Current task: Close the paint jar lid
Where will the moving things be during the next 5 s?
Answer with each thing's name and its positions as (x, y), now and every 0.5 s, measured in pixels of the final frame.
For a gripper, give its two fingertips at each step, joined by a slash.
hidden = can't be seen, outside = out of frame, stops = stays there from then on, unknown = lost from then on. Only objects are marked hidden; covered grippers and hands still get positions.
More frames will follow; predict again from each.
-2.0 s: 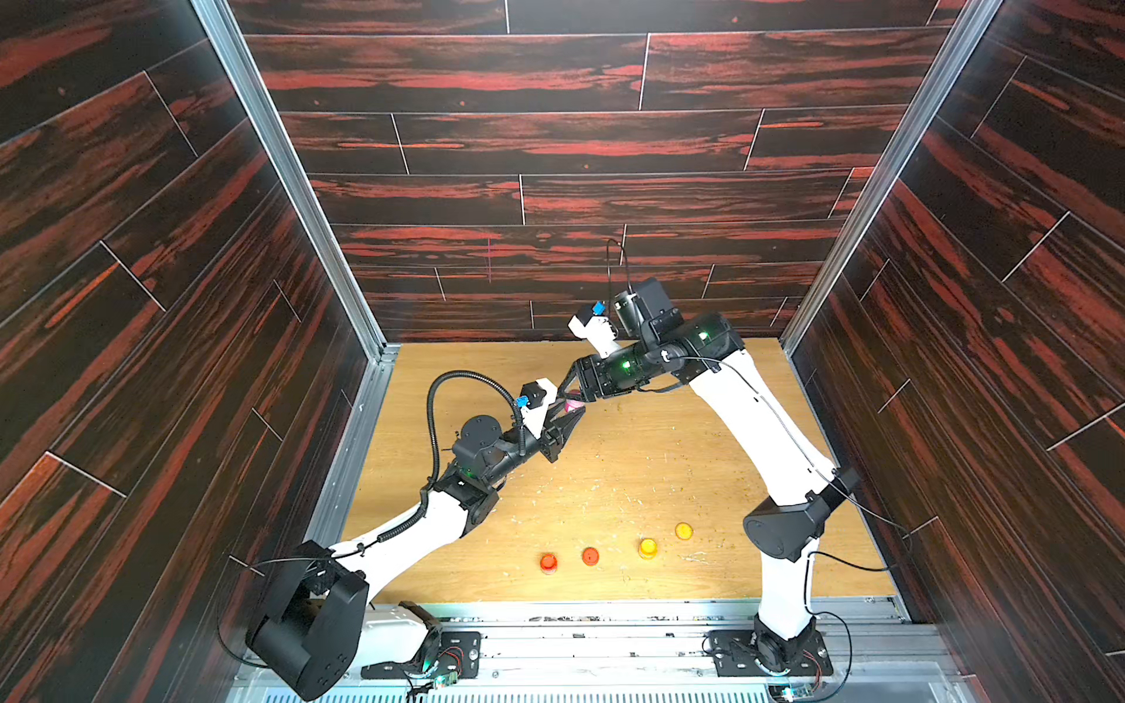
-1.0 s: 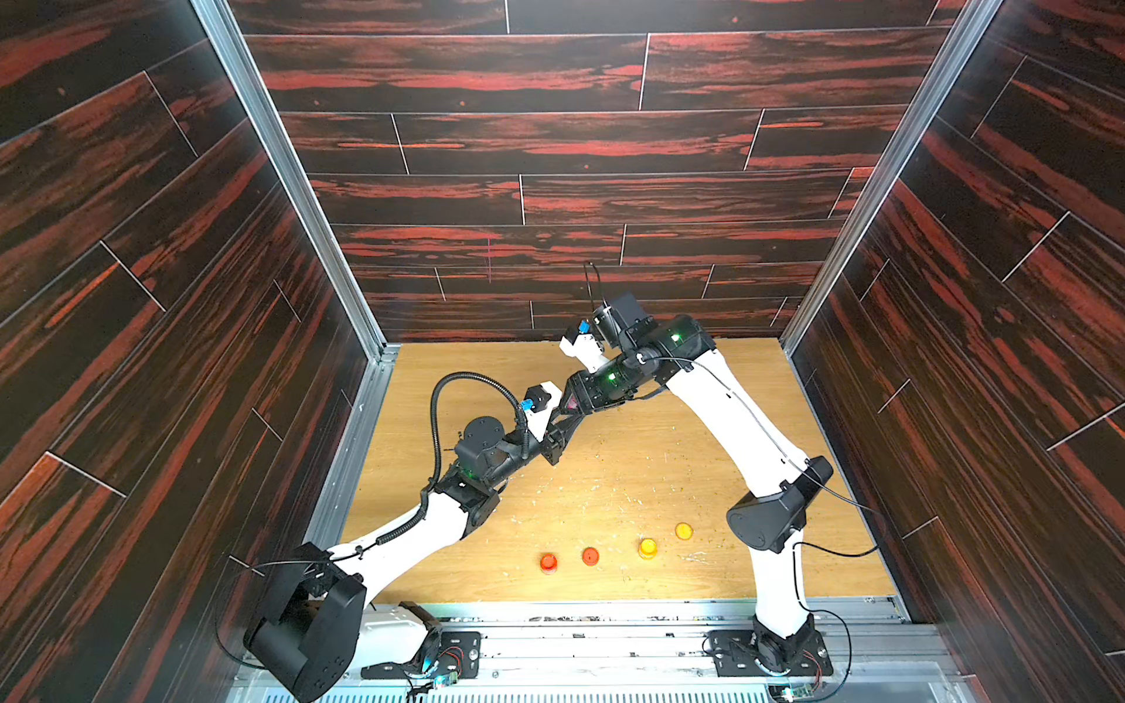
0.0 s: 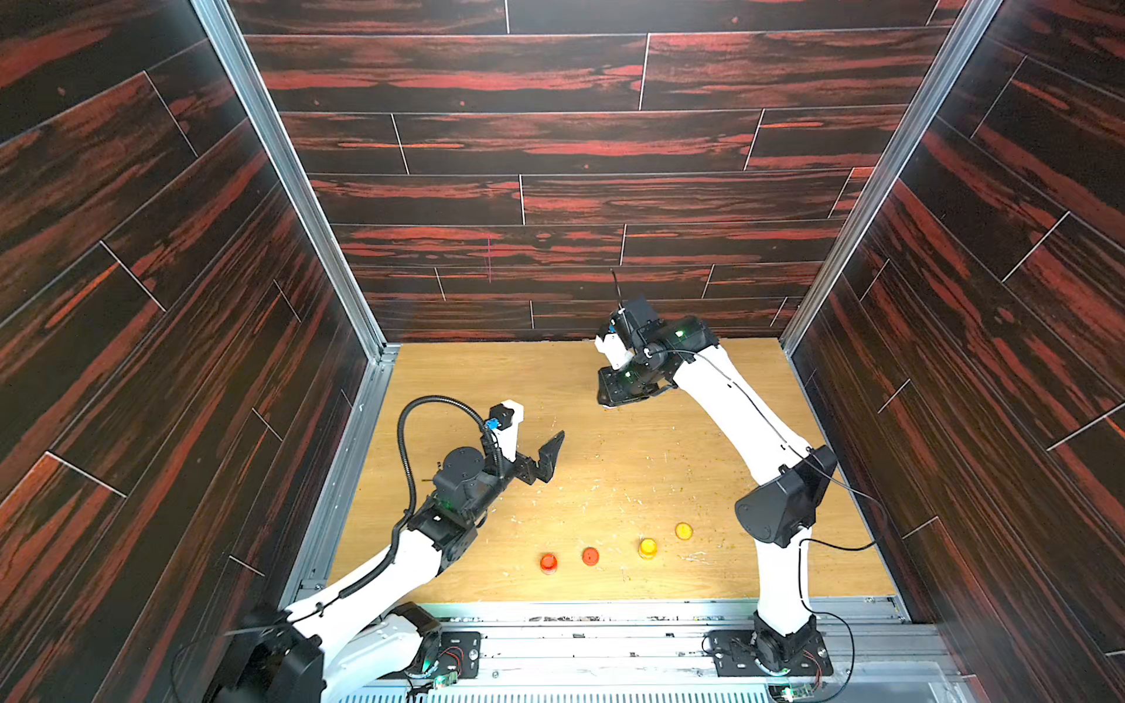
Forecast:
robot's left gripper: (521, 414)/(563, 434) (506, 421)/(549, 430) (508, 427)/(550, 435) (505, 430)/(547, 438) (499, 434)/(541, 436) (496, 437)/(536, 433) (495, 438)/(535, 434) (491, 437)/(532, 434) stops
robot's right gripper: (601, 400)/(615, 397) (634, 421)/(647, 419) (634, 431)/(646, 430) (629, 436)/(648, 434) (628, 419)/(651, 417) (594, 523)/(610, 506) (565, 567)/(576, 542) (550, 577)/(560, 551) (544, 575)/(554, 551) (545, 566)/(551, 552) (551, 545)/(557, 533)

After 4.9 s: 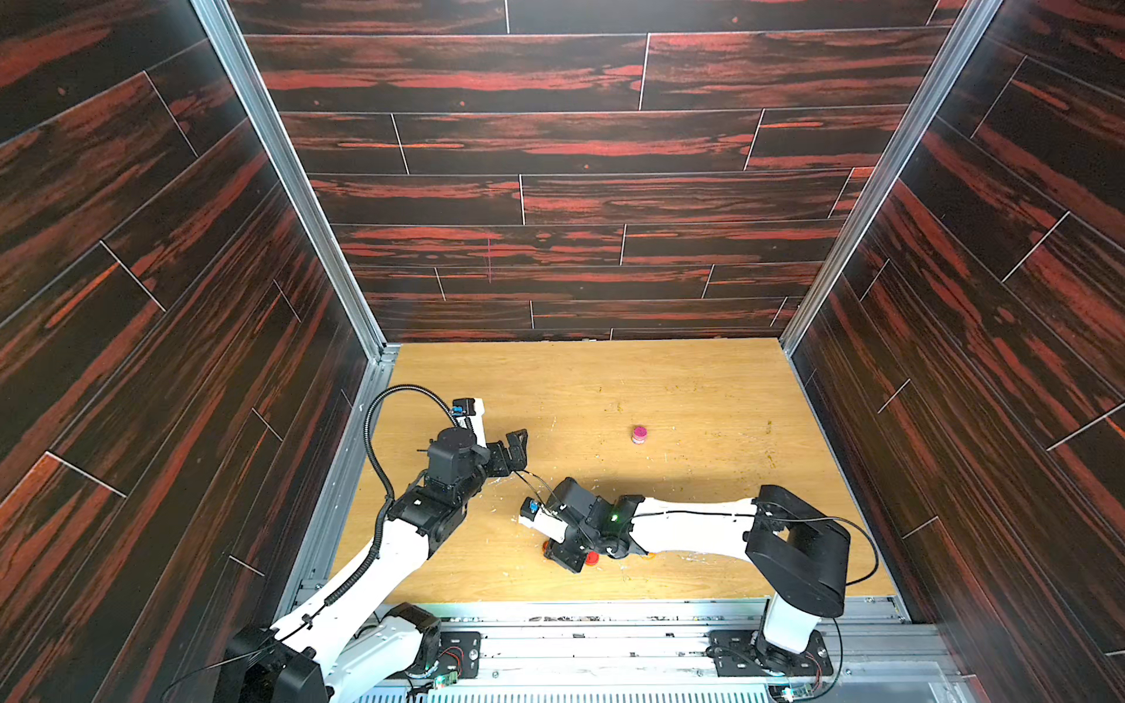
red paint jar: (550, 550) hidden (598, 424) (589, 424) (587, 426) (585, 427) (585, 427) (581, 425) (577, 423) (568, 407) (557, 395)
robot's left gripper: (484, 438)/(526, 434) (498, 417)/(538, 419) (534, 403)/(567, 424) (556, 410)/(586, 439) (564, 416)/(587, 440) (571, 421)/(588, 440) (575, 425)/(587, 438) (575, 425)/(585, 437) (573, 423)/(584, 435) (564, 403)/(576, 414) (553, 393)/(565, 404)
robot's right gripper: (547, 554)/(553, 542) (575, 485)/(584, 477) (592, 429)/(601, 422) (582, 424)/(591, 418) (580, 429)/(588, 423) (578, 429)/(586, 424) (577, 429)/(585, 424) (574, 432)/(585, 425) (589, 419)/(606, 408) (608, 513)/(625, 497) (589, 563)/(606, 543)

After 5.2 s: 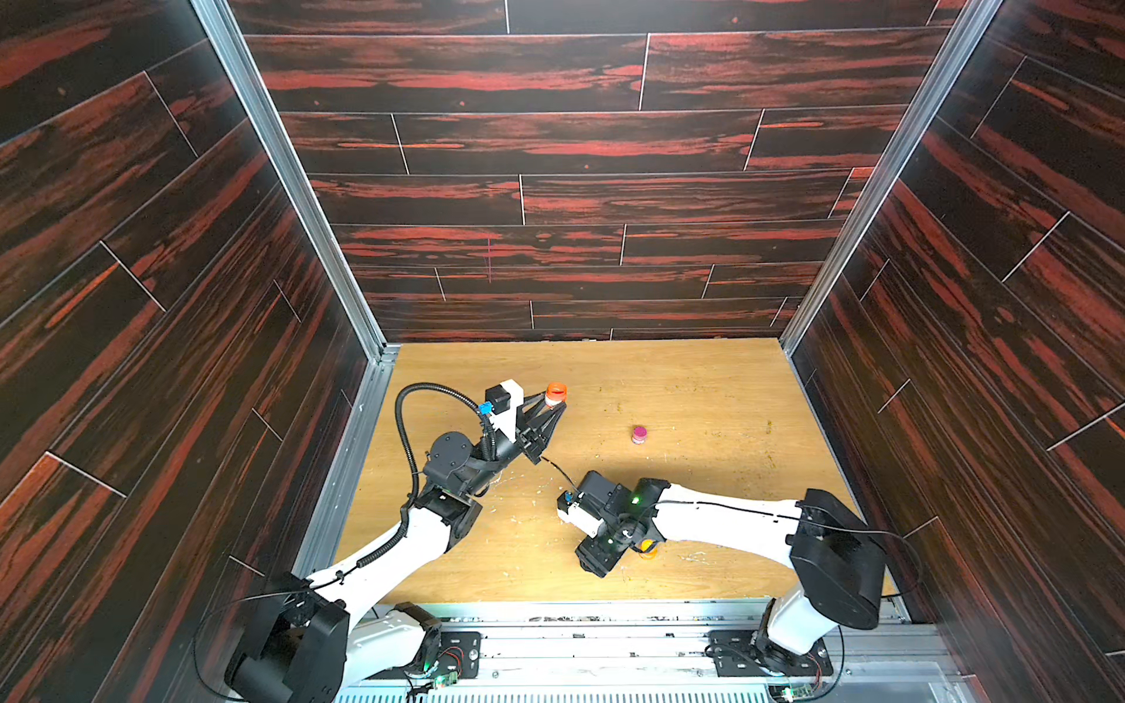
red paint jar: (554, 394) (552, 394) (550, 394) (551, 393) (554, 390) (571, 379) (585, 384) (596, 401) (596, 408) (594, 417) (593, 427)
red jar lid: hidden hidden hidden hidden hidden (629, 388) (621, 390) (608, 394) (601, 402) (601, 411) (598, 423)
robot's left gripper: (551, 393)/(563, 404) (548, 393)/(561, 404) (547, 393)/(559, 404) (546, 393)/(558, 403) (549, 391)/(561, 400) (568, 372)/(579, 383) (580, 384)/(589, 396) (592, 399)/(600, 412) (596, 407)/(604, 420) (596, 413)/(604, 427) (595, 424)/(602, 438)
robot's right gripper: (584, 567)/(601, 546) (585, 568)/(601, 548) (585, 567)/(599, 549) (587, 562)/(597, 550) (595, 508)/(607, 500) (623, 414)/(633, 411) (618, 390)/(625, 388) (610, 397)/(616, 394) (604, 404)/(610, 401) (600, 412)/(607, 408) (596, 424)/(603, 419)

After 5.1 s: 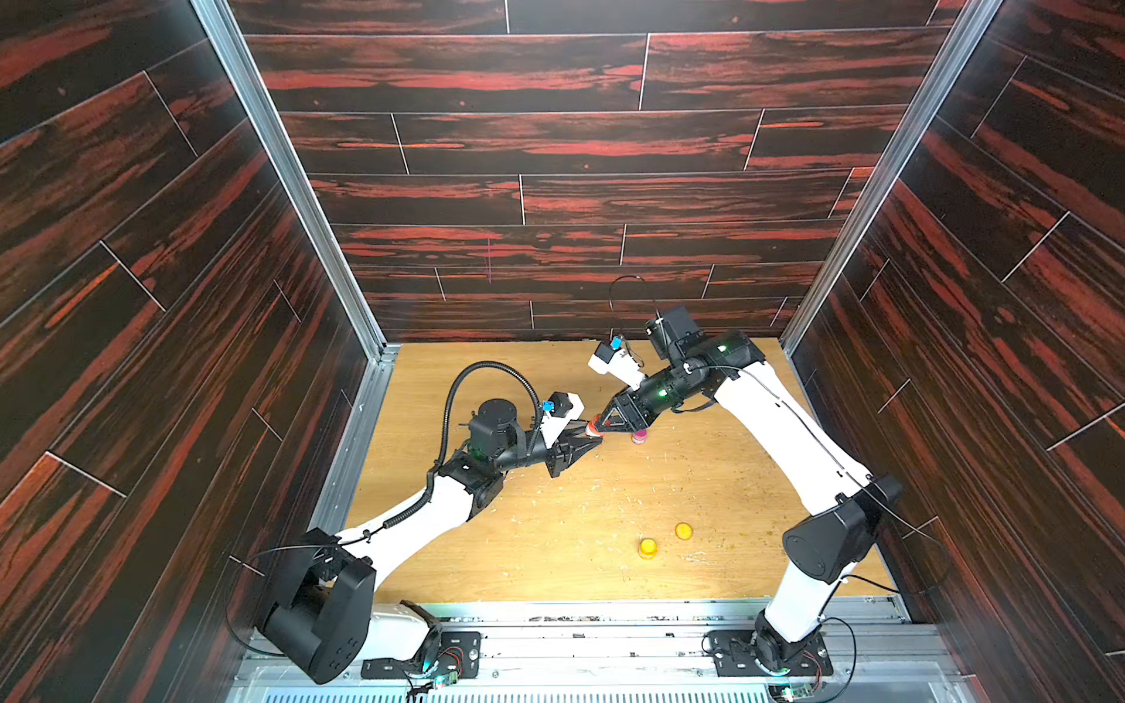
robot's left gripper: (595, 427)/(602, 441) (595, 439)/(602, 454) (595, 441)/(602, 455) (595, 446)/(601, 460) (591, 456)/(597, 470) (580, 431)/(589, 443) (578, 415)/(589, 426) (585, 418)/(596, 429) (595, 421)/(603, 432) stops
robot's right gripper: (596, 428)/(603, 421) (595, 441)/(603, 433) (597, 443)/(604, 434) (596, 450)/(603, 440) (593, 459)/(599, 450) (579, 433)/(589, 429) (570, 421)/(589, 419) (590, 417)/(611, 407) (605, 425)/(619, 405) (596, 423)/(607, 403) (595, 422)/(602, 407)

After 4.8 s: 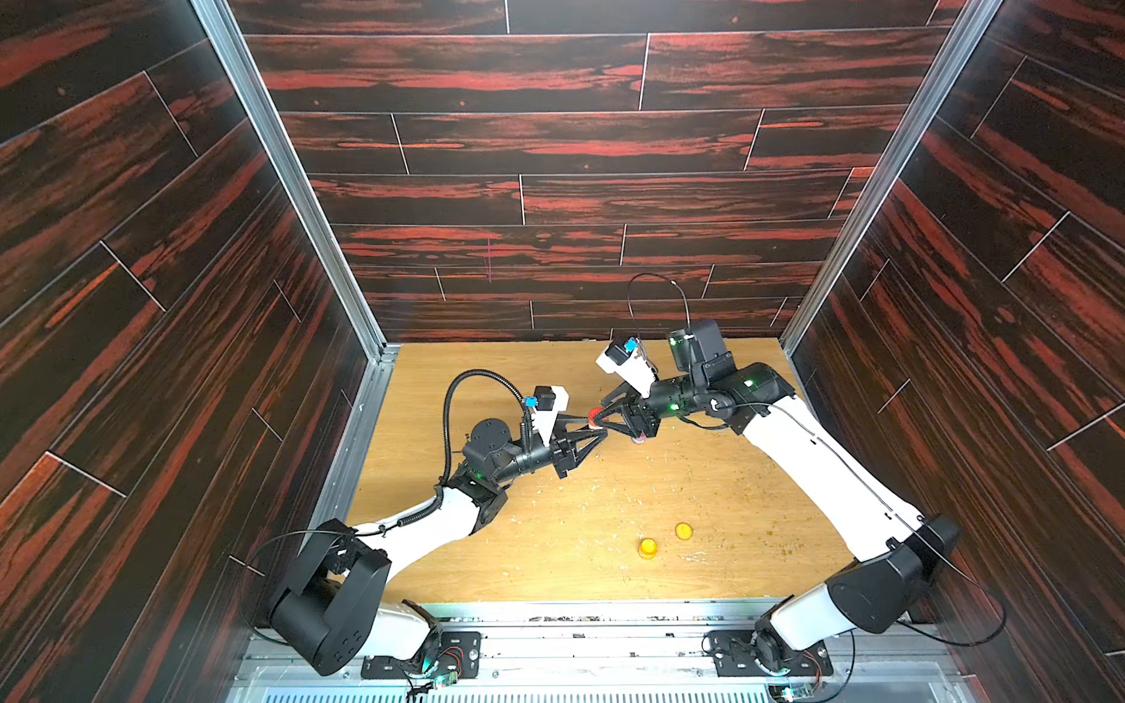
red paint jar: (596, 418) (596, 417) (578, 406) (577, 406) (582, 408) (584, 412) (582, 412) (576, 405) (569, 392) (570, 393) (576, 403)
red jar lid: (598, 415) (598, 413) (582, 401) (580, 401) (584, 405) (585, 408) (584, 408) (577, 402) (573, 388) (572, 389) (578, 400)
robot's left gripper: (598, 422)/(605, 432) (598, 420)/(606, 430) (580, 402)/(591, 409) (578, 400)/(590, 409) (582, 410)/(592, 421) (584, 412)/(593, 423) (584, 414)/(593, 425) (578, 408)/(589, 418) (572, 392)/(584, 398) (568, 395)/(580, 403) (576, 405)/(586, 415)
robot's right gripper: (595, 420)/(603, 405) (594, 420)/(600, 410) (573, 398)/(585, 393) (582, 403)/(602, 391) (590, 419)/(602, 399) (584, 417)/(593, 401) (585, 413)/(591, 404) (578, 407)/(585, 399) (569, 388)/(583, 386) (604, 383)/(627, 374) (590, 411)/(602, 393)

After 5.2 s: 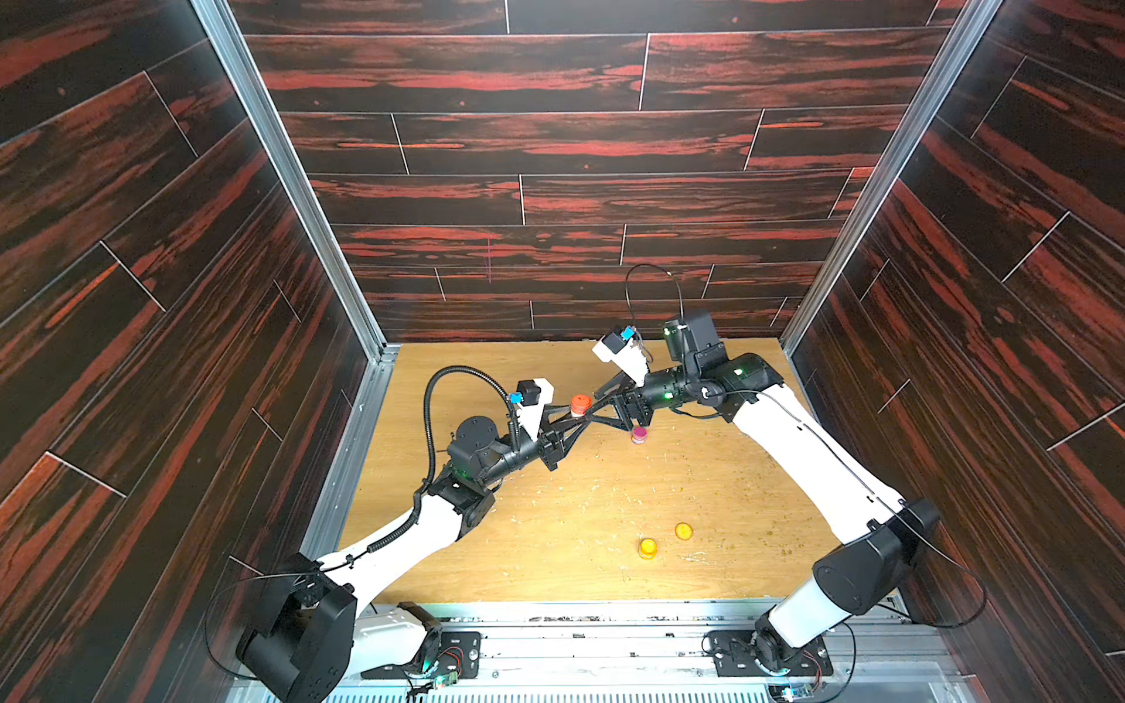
red paint jar: (578, 408) (578, 409) (578, 409) (576, 408) (568, 393) (570, 393) (577, 405) (580, 410) (579, 410) (568, 390) (566, 385)
red jar lid: (580, 404) (580, 405) (579, 406) (578, 405) (571, 389) (572, 390) (578, 401) (582, 407) (581, 406) (571, 385) (568, 381)
robot's left gripper: (579, 408)/(589, 418) (580, 410)/(590, 421) (579, 412)/(589, 422) (578, 412)/(588, 421) (567, 394)/(579, 400) (569, 395)/(582, 403) (580, 409)/(590, 419) (583, 412)/(592, 422) (582, 412)/(591, 422) (565, 393)/(578, 400) (562, 387)/(575, 396)
robot's right gripper: (586, 414)/(596, 396) (584, 410)/(592, 393) (580, 409)/(586, 397) (575, 410)/(581, 401) (560, 389)/(572, 385) (571, 389)/(593, 379) (581, 409)/(594, 390) (578, 413)/(586, 397) (578, 409)/(583, 399) (560, 386)/(572, 384) (586, 363)/(608, 362)

